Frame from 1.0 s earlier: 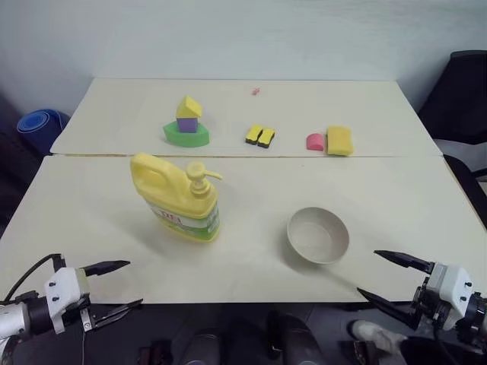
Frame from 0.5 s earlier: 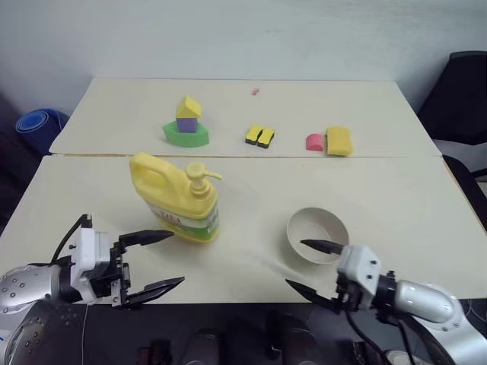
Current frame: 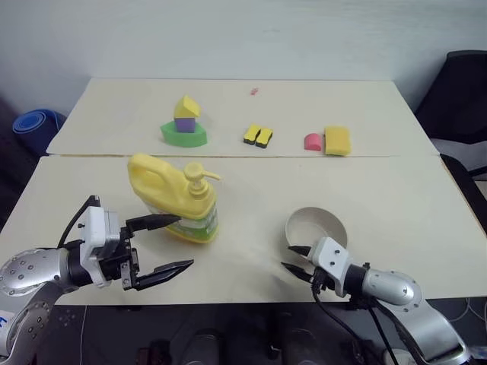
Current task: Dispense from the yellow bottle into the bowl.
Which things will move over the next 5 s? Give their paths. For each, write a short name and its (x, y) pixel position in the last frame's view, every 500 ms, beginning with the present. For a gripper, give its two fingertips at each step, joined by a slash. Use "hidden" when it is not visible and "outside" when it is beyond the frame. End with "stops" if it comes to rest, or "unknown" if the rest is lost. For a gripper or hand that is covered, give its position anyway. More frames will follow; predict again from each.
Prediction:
grey bowl: (317, 235) (317, 235) (317, 235) (316, 234) (314, 233) (307, 230) (268, 197) (251, 188) (242, 178) (241, 183) (246, 189)
left gripper: (181, 218)/(194, 261) (161, 209)/(164, 232) (182, 236)/(191, 265) (191, 235)/(203, 273) (194, 234)/(208, 271) (189, 229)/(203, 265) (195, 145)/(199, 154) (211, 143)/(213, 146) (216, 152)/(217, 155) (215, 161)/(217, 164) (209, 158)/(210, 161)
right gripper: (288, 248)/(281, 262) (278, 249)/(278, 251) (311, 233)/(301, 253) (315, 239)/(303, 259) (306, 246)/(297, 257) (295, 251)/(290, 257) (267, 226)/(264, 235) (253, 216)/(250, 227) (244, 206)/(242, 218) (242, 209)/(240, 221) (247, 213)/(244, 225)

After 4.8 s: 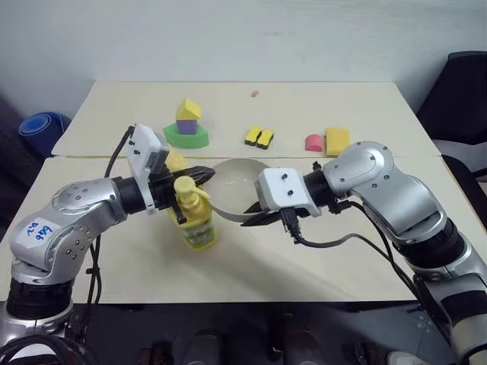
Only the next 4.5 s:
grey bowl: (242, 190) (251, 188) (238, 190) (233, 196) (233, 200) (230, 198) (225, 195) (247, 197) (278, 201) (310, 205)
left gripper: (213, 170)/(215, 173) (202, 140)/(203, 143) (203, 149)/(204, 152) (204, 157)/(206, 160) (204, 158)/(206, 161) (204, 156)/(205, 160) (203, 155)/(205, 158) (185, 173)/(191, 183) (157, 211)/(169, 232) (129, 249)/(148, 281)
right gripper: (243, 213)/(240, 225) (253, 213)/(250, 224) (240, 215)/(237, 228) (239, 222)/(237, 235) (240, 228)/(239, 240) (237, 226)/(236, 239) (233, 223)/(231, 236) (259, 224)/(256, 243) (298, 229)/(294, 258) (336, 233)/(331, 273)

